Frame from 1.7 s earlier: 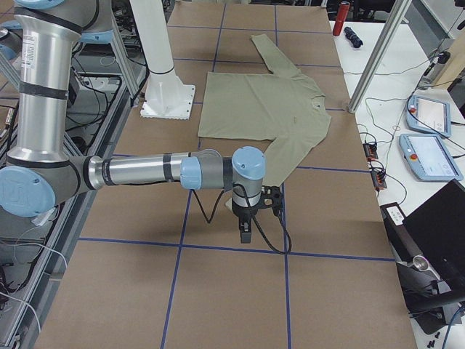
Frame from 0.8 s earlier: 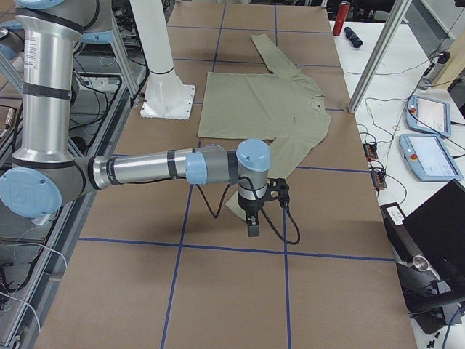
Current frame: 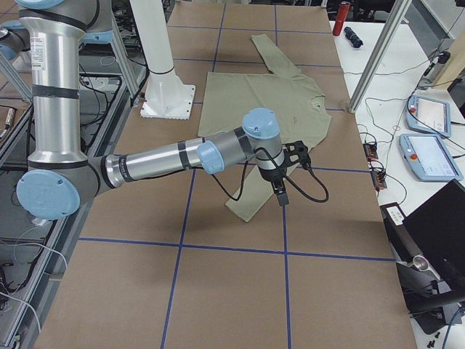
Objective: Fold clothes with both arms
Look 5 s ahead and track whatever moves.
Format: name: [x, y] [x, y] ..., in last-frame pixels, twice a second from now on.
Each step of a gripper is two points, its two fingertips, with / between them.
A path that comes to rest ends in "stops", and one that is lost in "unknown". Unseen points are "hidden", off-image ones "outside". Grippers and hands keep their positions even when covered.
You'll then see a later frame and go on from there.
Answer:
robot's right gripper: [276, 181]/[283, 203] [269, 179]/[270, 200] [259, 194]/[259, 212] [252, 202]/[252, 217] [250, 209]/[250, 222] [250, 210]/[250, 223] [249, 210]/[249, 222] [249, 212]/[249, 220] [250, 208]/[250, 209] [256, 180]/[256, 180] [275, 144]/[275, 145]

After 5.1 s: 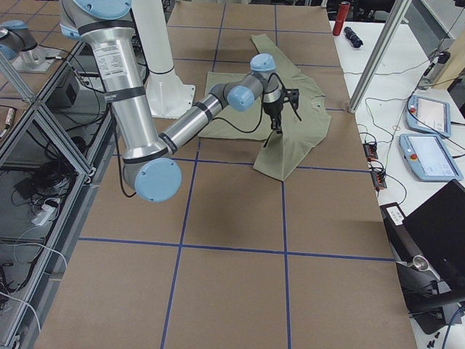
robot's left gripper: outside outside outside outside outside outside outside outside outside/[262, 3] [262, 12]/[255, 19] [256, 27]/[248, 34]
robot's right gripper: [280, 132]/[280, 133] [294, 95]/[293, 96] [301, 72]/[301, 72] [295, 62]/[295, 62] [287, 60]/[287, 61] [290, 53]/[289, 57] [302, 46]/[297, 57] [314, 65]/[313, 76] [308, 103]/[312, 118] [296, 140]/[302, 159] [286, 155]/[292, 175]

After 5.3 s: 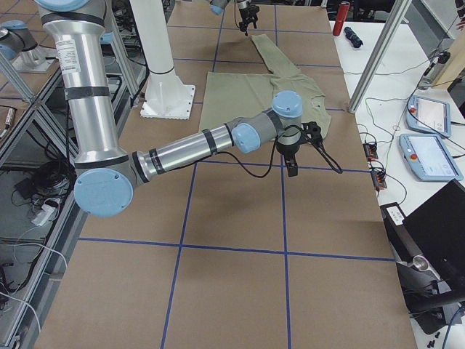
robot's left gripper: [255, 31]/[247, 37] [254, 34]/[247, 39] [255, 36]/[248, 41] [253, 39]/[252, 39] [260, 36]/[260, 37] [285, 37]/[285, 37] [296, 47]/[296, 48] [297, 74]/[297, 74] [288, 94]/[288, 94] [277, 109]/[277, 110] [269, 118]/[268, 118]
robot's right gripper: [285, 155]/[291, 175] [284, 155]/[291, 175] [285, 155]/[291, 175] [284, 155]/[291, 175] [284, 156]/[290, 176] [284, 163]/[289, 183] [282, 166]/[287, 187] [282, 167]/[287, 188] stops

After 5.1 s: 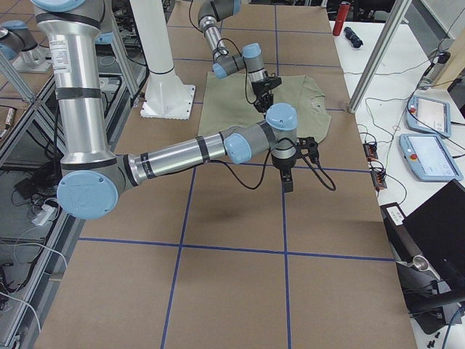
robot's left gripper: [269, 117]/[267, 119] [282, 101]/[274, 108] [287, 72]/[279, 80] [282, 48]/[273, 54] [280, 40]/[271, 45] stops
robot's right gripper: [283, 170]/[288, 190] [291, 154]/[296, 173] [295, 124]/[298, 139] [290, 102]/[292, 113] [283, 99]/[285, 107] [275, 107]/[277, 113] [275, 112]/[276, 116] stops

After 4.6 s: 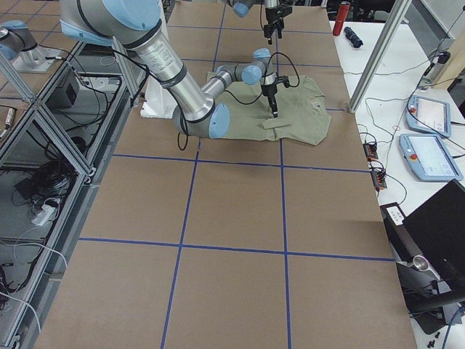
robot's left gripper: [279, 40]/[270, 46] [279, 41]/[270, 46] [279, 41]/[270, 47] [279, 42]/[270, 47] [279, 42]/[270, 47] [279, 42]/[270, 47] [280, 42]/[270, 47] [276, 39]/[269, 44] [257, 40]/[252, 45] [234, 55]/[232, 58] [217, 67]/[218, 69]
robot's right gripper: [275, 114]/[276, 117] [275, 115]/[276, 118] [276, 117]/[277, 119] [279, 118]/[279, 118] [284, 125]/[284, 125] [286, 129]/[286, 129] [286, 130]/[289, 133] [280, 117]/[284, 129] [260, 110]/[258, 125] [236, 107]/[230, 122] [223, 113]/[216, 129]

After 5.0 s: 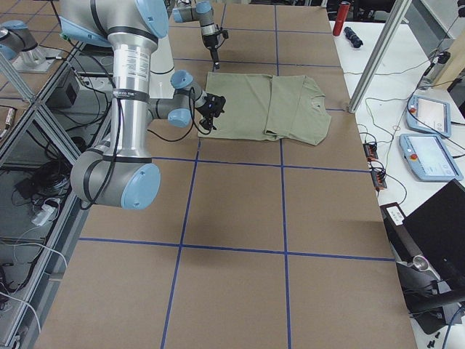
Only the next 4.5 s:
robot's left gripper: [217, 67]/[218, 69] [215, 70]/[216, 72] [211, 71]/[213, 73] [210, 72]/[211, 74] [210, 72]/[211, 75] [210, 73]/[211, 75] [209, 74]/[210, 76] [209, 75]/[210, 76] [210, 74]/[210, 74] [209, 71]/[209, 71]

